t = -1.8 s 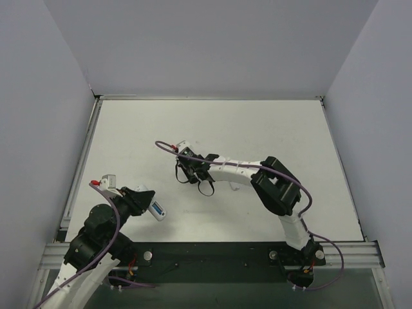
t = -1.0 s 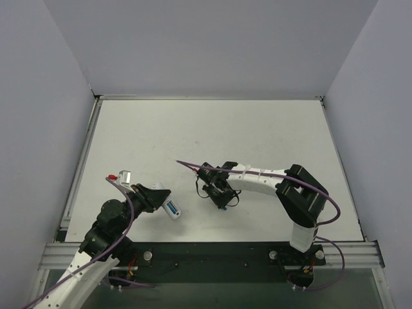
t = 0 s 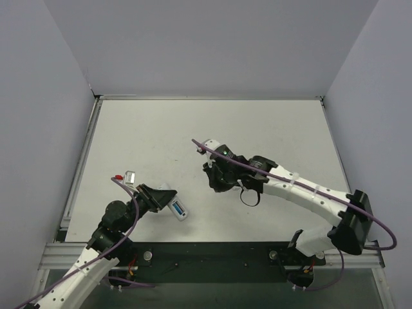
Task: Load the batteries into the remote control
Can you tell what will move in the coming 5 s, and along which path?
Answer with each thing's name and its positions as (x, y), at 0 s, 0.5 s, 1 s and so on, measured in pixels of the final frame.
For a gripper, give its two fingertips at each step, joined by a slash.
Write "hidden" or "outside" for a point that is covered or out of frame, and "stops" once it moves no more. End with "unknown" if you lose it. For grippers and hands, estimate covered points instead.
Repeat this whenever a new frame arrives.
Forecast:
white remote control: (174, 201) (177, 199) (178, 198) (177, 198) (177, 198) (177, 198) (177, 198) (177, 198) (178, 199) (183, 202) (184, 203)
robot's left gripper: (173, 191)/(175, 191) (176, 188)/(178, 187) (176, 186)/(177, 186) (176, 185)/(177, 185) (176, 186)/(177, 185) (176, 186)/(177, 186) (176, 186)/(177, 185) (176, 186)/(177, 185) (177, 185)/(178, 184) (183, 190)/(184, 189) (186, 190)/(186, 190)
robot's right gripper: (211, 186)/(213, 184) (189, 191)/(190, 189) (180, 197)/(182, 195) (179, 199)/(181, 196) (179, 201)/(181, 198) (180, 201)/(182, 198) (181, 200)/(184, 196) (181, 201)/(186, 195) (180, 207)/(191, 189) (192, 208)/(194, 189) (194, 213)/(191, 199)

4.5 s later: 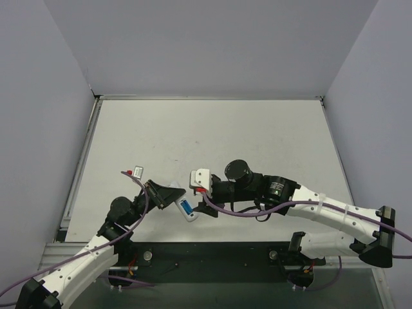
robot's right gripper: (193, 209)/(194, 190) (194, 213)/(191, 199) (190, 210)/(187, 199) (187, 208)/(185, 200) (185, 207)/(183, 200) (184, 205)/(182, 201) (185, 206)/(184, 202) (186, 212)/(184, 201) (194, 205)/(199, 185) (185, 198)/(193, 189) (184, 191)/(190, 186)

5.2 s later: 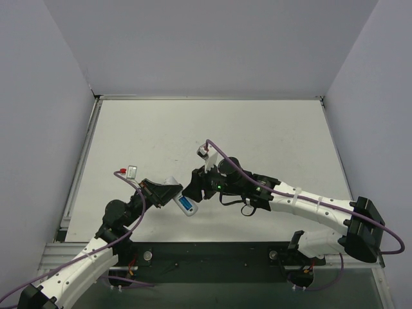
robot's left gripper: (181, 185)/(181, 185) (180, 184)/(181, 184) (179, 184)/(180, 184) (176, 186)/(177, 185) (174, 186)/(176, 184) (174, 186)/(176, 185) (174, 185)/(176, 184) (174, 184)/(175, 182) stops
robot's right gripper: (183, 193)/(191, 186) (183, 196)/(190, 191) (184, 198)/(192, 190) (219, 175)/(232, 170) (231, 190)/(241, 187) (231, 187)/(238, 185) (224, 187)/(229, 184) (200, 191)/(205, 185) (192, 201)/(195, 195) (187, 202)/(191, 196) (187, 198)/(191, 192)

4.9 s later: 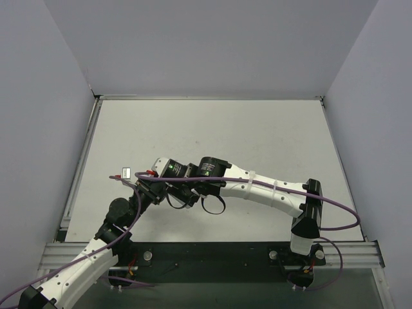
white remote control: (178, 194) (178, 194) hidden hidden hidden (178, 194) (178, 193) (178, 189) (177, 187) (179, 189) (183, 203)
white battery cover: hidden hidden hidden hidden hidden hidden (185, 198) (185, 195) (185, 194) (186, 195) (189, 210)
robot's left gripper: (174, 181)/(175, 179) (174, 181)/(175, 179) (176, 182)/(178, 181) (177, 182)/(178, 180) (176, 182)/(178, 180) (177, 182)/(178, 180) (177, 181)/(177, 179) (175, 178)/(175, 176) (174, 176)/(174, 174) (174, 174)/(173, 173) (182, 192)/(184, 191)
robot's right gripper: (187, 199)/(191, 192) (187, 200)/(190, 193) (187, 201)/(191, 195) (188, 201)/(192, 195) (188, 201)/(192, 195) (182, 201)/(189, 190) (185, 200)/(199, 183) (185, 194)/(198, 186) (186, 192)/(192, 189) (186, 191)/(191, 188) (206, 186)/(222, 175)

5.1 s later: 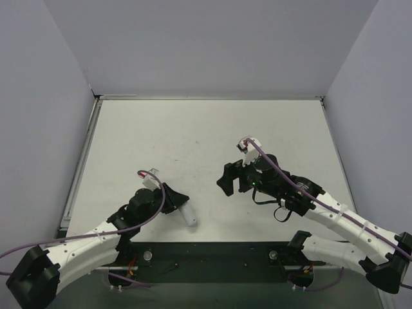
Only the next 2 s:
white remote control: (185, 209) (199, 212) stops
white battery cover: (189, 216) (199, 220) stops
robot's left gripper: (184, 198)/(188, 197) (202, 202)/(206, 202) (181, 195)/(196, 193) (137, 169)/(157, 164) (92, 173)/(112, 166)
robot's right gripper: (218, 182)/(237, 172) (236, 183)/(257, 174) (248, 179)/(273, 172) (290, 168)/(321, 172) (310, 169)/(343, 177)

